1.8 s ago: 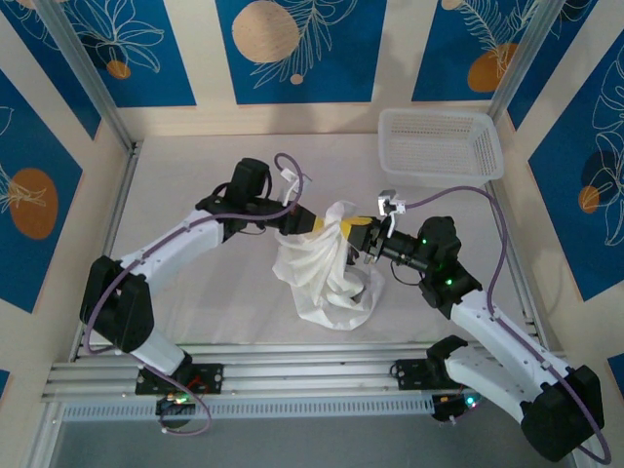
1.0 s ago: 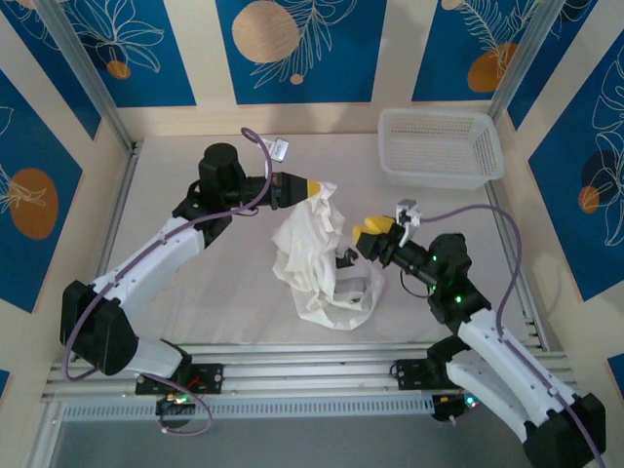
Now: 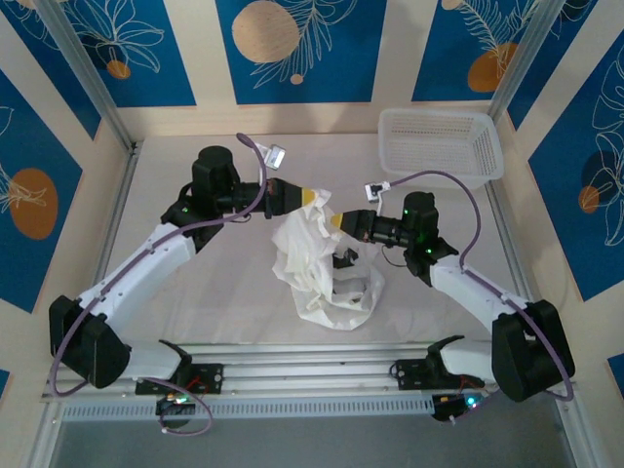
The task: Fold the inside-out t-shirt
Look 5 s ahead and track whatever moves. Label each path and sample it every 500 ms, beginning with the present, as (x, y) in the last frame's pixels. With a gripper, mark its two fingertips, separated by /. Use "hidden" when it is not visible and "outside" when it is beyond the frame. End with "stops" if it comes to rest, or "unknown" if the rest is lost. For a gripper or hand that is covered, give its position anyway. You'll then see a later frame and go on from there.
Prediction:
robot's left gripper: (313, 195)/(313, 195) (281, 192)/(290, 193) (306, 212)/(320, 225) (296, 210)/(296, 210) (293, 196)/(294, 197) (302, 211)/(302, 211) (281, 205)/(284, 207) (272, 204)/(287, 214) (291, 231)/(305, 240) (284, 219)/(285, 219) (297, 222)/(309, 228)
robot's right gripper: (333, 219)/(333, 219) (343, 208)/(344, 208) (326, 213)/(326, 213) (323, 218)/(324, 218) (344, 227)/(345, 227) (308, 236)/(319, 218) (305, 228)/(305, 227) (314, 226)/(314, 225) (313, 226)/(314, 225) (320, 225)/(320, 225) (320, 225)/(320, 225)

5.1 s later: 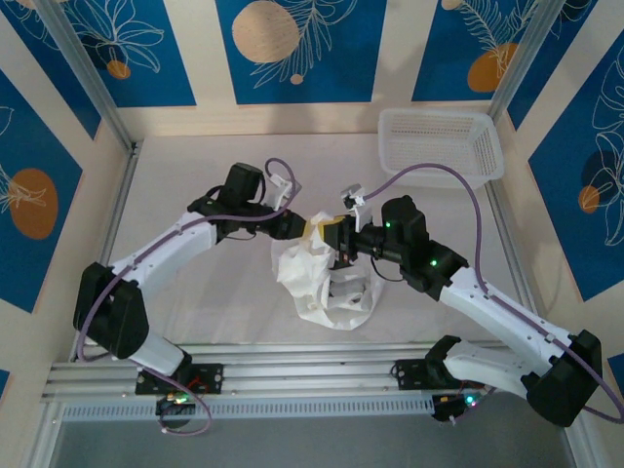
white t-shirt with black print: (323, 273) (318, 269) (318, 268) (306, 271) (301, 272) (307, 259) (316, 237) (291, 269) (293, 270) (293, 270) (294, 264)
robot's left gripper: (306, 227)/(309, 229) (276, 201)/(276, 201) (274, 213)/(274, 213) (169, 226)/(190, 220) (268, 203)/(290, 205) (306, 247)/(306, 247) (253, 167)/(253, 167) (226, 225)/(245, 227) (281, 234)/(298, 235) (300, 232)/(300, 232) (292, 206)/(292, 206)
robot's right gripper: (320, 225)/(321, 225) (332, 243)/(333, 243) (330, 231)/(335, 230) (344, 222)/(357, 219) (345, 237)/(363, 242) (341, 250)/(342, 250) (352, 201)/(352, 201) (333, 260)/(345, 254) (320, 245)/(338, 249) (337, 255)/(338, 255) (358, 265)/(370, 267)

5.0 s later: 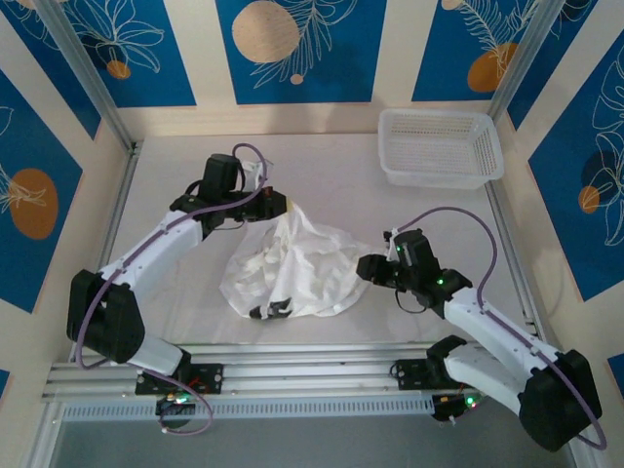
robot's left gripper: (291, 206)/(291, 206) (313, 200)/(313, 200) (288, 204)/(301, 207) (289, 238)/(309, 246) (299, 213)/(299, 213) (298, 204)/(298, 204) (299, 218)/(299, 218) (270, 217)/(280, 218) (283, 224)/(296, 228) (304, 231)/(315, 231) (305, 219)/(305, 219)
robot's right gripper: (359, 265)/(370, 267) (305, 234)/(314, 231) (330, 237)/(330, 237) (328, 241)/(328, 241) (355, 239)/(356, 240) (324, 245)/(338, 233) (301, 219)/(301, 218) (308, 238)/(308, 238) (321, 224)/(321, 224) (319, 225)/(320, 225) (340, 226)/(340, 226)

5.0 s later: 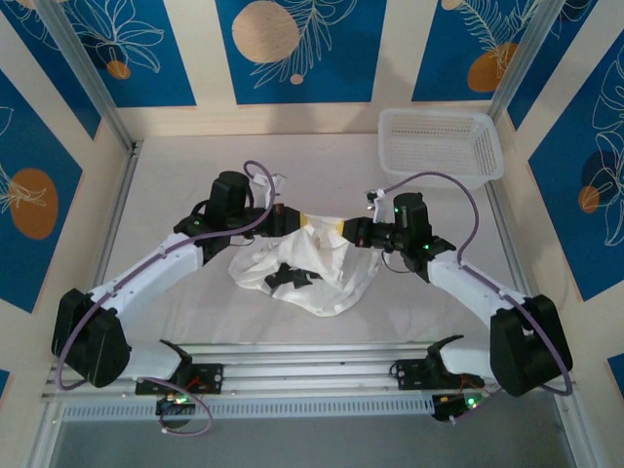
robot's left gripper: (305, 219)/(305, 219) (307, 221)/(307, 221) (307, 219)/(307, 219) (307, 219)/(307, 219) (296, 213)/(296, 213) (280, 206)/(293, 208) (301, 233)/(314, 242) (306, 220)/(307, 220) (309, 213)/(309, 213) (319, 255)/(334, 271) (322, 247)/(323, 247)
robot's right gripper: (340, 226)/(341, 227) (333, 237)/(336, 234) (316, 242)/(328, 226) (320, 231)/(326, 225) (325, 241)/(325, 241) (328, 242)/(328, 242) (326, 240)/(326, 240) (343, 235)/(343, 235) (340, 241)/(343, 238) (378, 245)/(387, 246) (361, 268)/(372, 271)

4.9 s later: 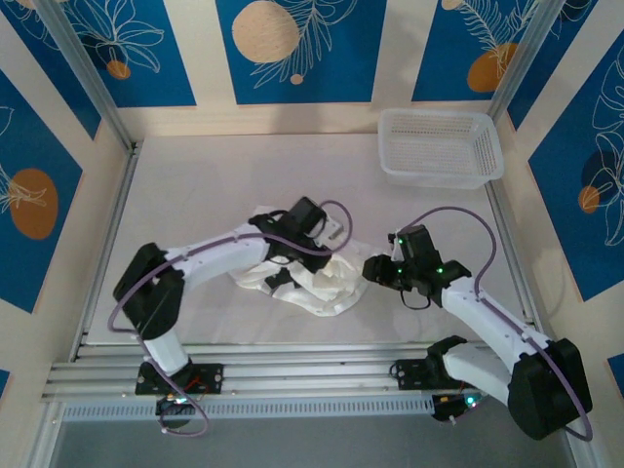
robot's left gripper: (325, 259)/(325, 259) (326, 241)/(326, 241) (326, 237)/(326, 237) (324, 238)/(324, 238) (301, 229)/(313, 239) (321, 241)/(334, 252) (318, 232)/(335, 244) (314, 213)/(315, 213) (326, 222)/(326, 222) (314, 216)/(314, 216) (311, 216)/(311, 216)
robot's right gripper: (366, 270)/(378, 273) (346, 260)/(360, 262) (343, 245)/(359, 248) (365, 254)/(365, 254) (347, 240)/(347, 240) (340, 242)/(340, 242) (340, 241)/(340, 241) (345, 246)/(345, 246) (333, 250)/(345, 244) (341, 235)/(348, 233) (340, 256)/(347, 255)

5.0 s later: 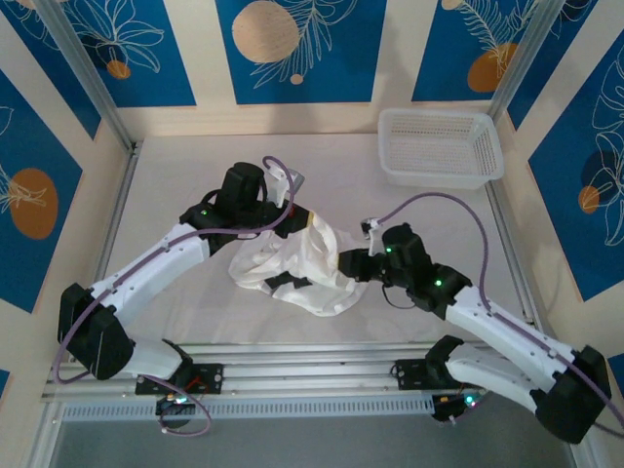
robot's left gripper: (311, 216)/(311, 216) (307, 217)/(307, 217) (291, 225)/(299, 227) (297, 229)/(309, 231) (298, 232)/(306, 231) (300, 231)/(303, 231) (300, 208)/(300, 208) (306, 225)/(306, 225) (306, 225)/(307, 225) (306, 225)/(306, 225) (293, 231)/(293, 231)
robot's right gripper: (339, 256)/(346, 255) (333, 258)/(334, 258) (333, 253)/(333, 252) (331, 251)/(332, 251) (329, 254)/(330, 253) (329, 254)/(329, 254) (340, 262)/(342, 260) (324, 238)/(329, 236) (324, 251)/(335, 248) (331, 256)/(331, 256) (335, 247)/(335, 247)

